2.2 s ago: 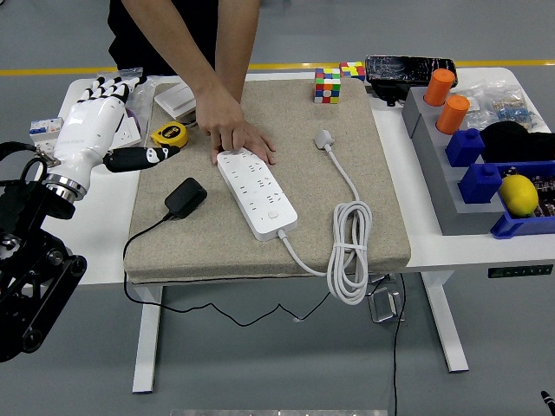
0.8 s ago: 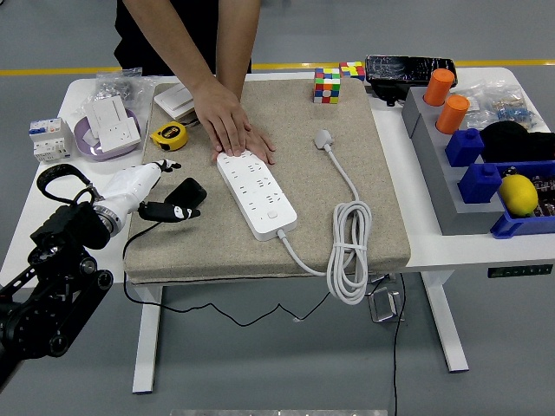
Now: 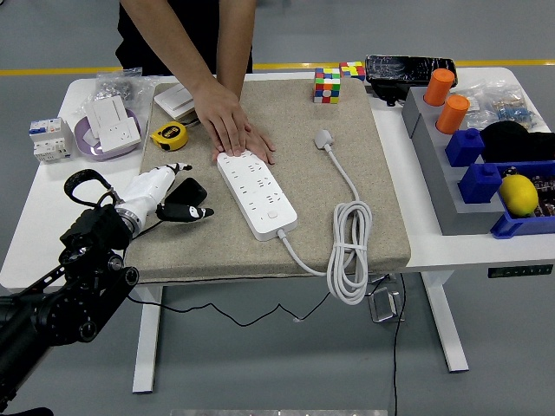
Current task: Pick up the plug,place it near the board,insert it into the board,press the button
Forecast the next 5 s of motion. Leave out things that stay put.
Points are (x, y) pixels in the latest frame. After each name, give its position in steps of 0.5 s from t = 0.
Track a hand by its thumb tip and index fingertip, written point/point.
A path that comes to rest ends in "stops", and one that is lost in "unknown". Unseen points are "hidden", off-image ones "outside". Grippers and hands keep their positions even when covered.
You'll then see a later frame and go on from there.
black power adapter plug: (186, 198) (186, 198) (188, 196) (187, 190) (189, 172) (192, 151) (219, 160) (234, 172) (233, 179) (227, 181) (226, 183)
left white and black robot hand: (212, 211)/(191, 167) (203, 213)/(186, 177) (199, 210)/(184, 180) (198, 205)/(182, 176) (200, 188)/(184, 158) (203, 168)/(187, 137) (227, 179)/(217, 144) (241, 191)/(234, 156) (240, 197)/(234, 163) (234, 198)/(228, 165) (233, 200)/(227, 167)

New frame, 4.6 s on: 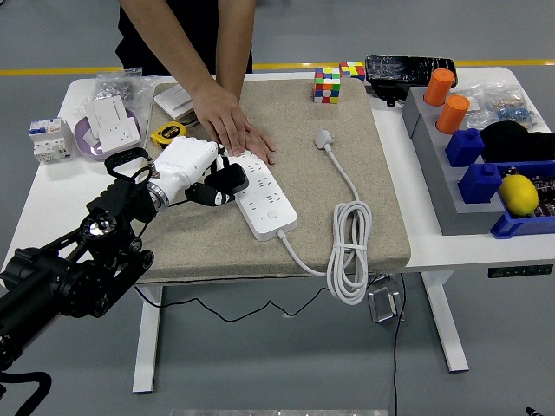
black power adapter plug: (226, 180) (226, 183) (227, 188) stops
robot's left hand: (215, 177) (220, 181) (215, 184) (217, 186) (216, 184) (217, 185) (219, 186) (224, 187) (226, 183) stops

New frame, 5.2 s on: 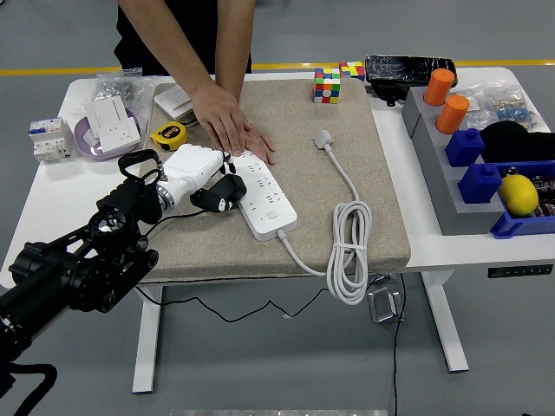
left white and black robot hand: (235, 205)/(233, 171) (241, 209)/(236, 165) (251, 159)/(231, 130) (237, 166)/(220, 150) (237, 187)/(224, 171) (242, 194)/(228, 180) (249, 195)/(232, 180) (247, 198)/(229, 174) (251, 207)/(232, 183) (260, 211)/(240, 182) (268, 212)/(247, 180)
human hand on the left: (250, 129)/(243, 148) (250, 129)/(243, 148) (250, 129)/(243, 148) (250, 129)/(243, 148) (251, 131)/(242, 147) (252, 132)/(241, 145) (259, 134)/(243, 147) (258, 137)/(244, 148) (259, 136)/(245, 150) stops

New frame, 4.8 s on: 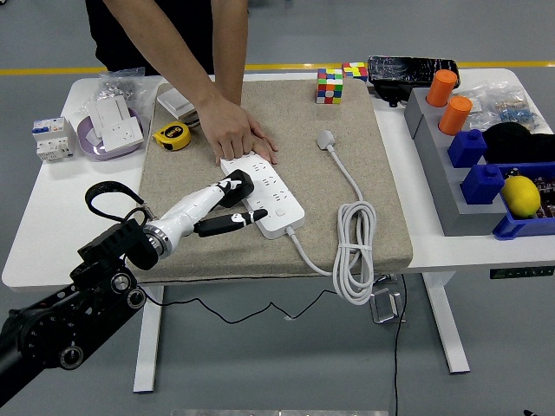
left white and black robot hand: (266, 212)/(245, 181) (270, 210)/(250, 179) (277, 209)/(258, 177) (282, 212)/(264, 179) (284, 215)/(266, 180) (290, 217)/(272, 181) (291, 219)/(274, 183) (294, 194)/(275, 153) (277, 182)/(266, 137) (262, 224)/(267, 185) (280, 245)/(292, 215)

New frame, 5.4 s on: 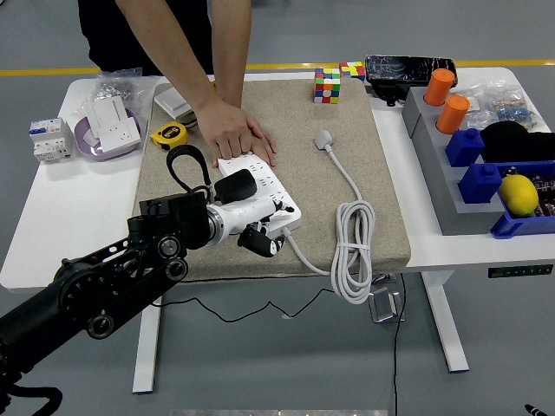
left white and black robot hand: (282, 238)/(292, 210) (272, 241)/(281, 212) (268, 240)/(278, 210) (263, 242)/(275, 211) (263, 243)/(275, 211) (265, 243)/(278, 213) (267, 242)/(280, 214) (269, 238)/(281, 213) stops

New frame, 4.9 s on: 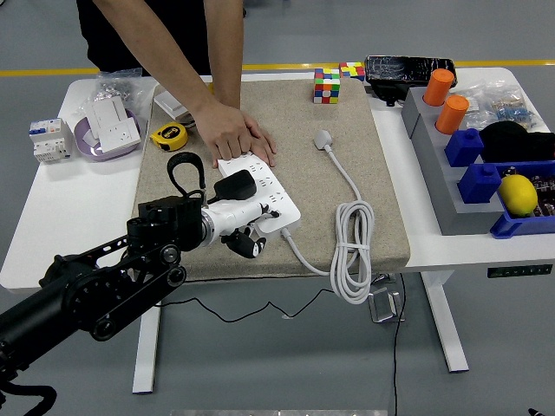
left white and black robot hand: (264, 240)/(277, 215) (275, 218)/(289, 189) (325, 218)/(325, 184) (315, 190)/(303, 107) (204, 106)/(124, 2) (157, 116)/(70, 24) (160, 127)/(80, 40) (137, 119)/(57, 33) (162, 142)/(149, 77) (221, 204)/(244, 148) (234, 233)/(258, 201)
human hand on the left: (259, 136)/(245, 150) (258, 136)/(245, 150) (227, 133)/(227, 147) (242, 163)/(252, 183) (244, 166)/(253, 196) (245, 166)/(255, 181) (246, 166)/(258, 179) (245, 157)/(255, 174) (239, 118)/(241, 140) (237, 120)/(240, 142) (239, 125)/(242, 144)

